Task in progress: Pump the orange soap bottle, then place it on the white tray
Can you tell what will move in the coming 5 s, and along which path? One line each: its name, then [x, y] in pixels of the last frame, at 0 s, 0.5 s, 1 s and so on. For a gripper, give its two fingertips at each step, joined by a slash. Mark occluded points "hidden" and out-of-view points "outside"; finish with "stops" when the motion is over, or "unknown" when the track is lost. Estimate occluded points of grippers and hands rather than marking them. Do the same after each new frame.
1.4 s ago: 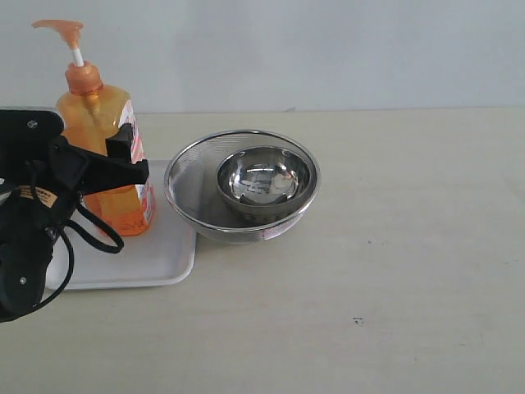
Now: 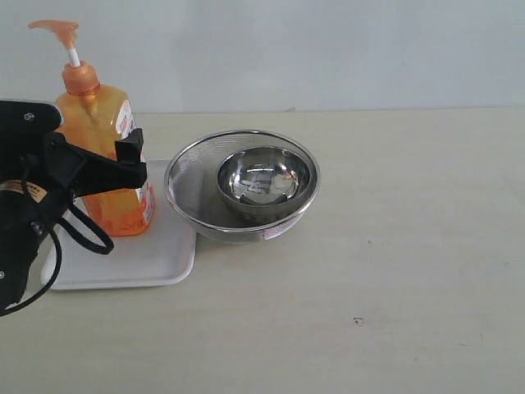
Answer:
robot's left gripper: [57, 122]/[139, 132] [37, 134]/[123, 146] [27, 150]/[114, 166] outside/[30, 212] outside outside outside outside outside outside outside

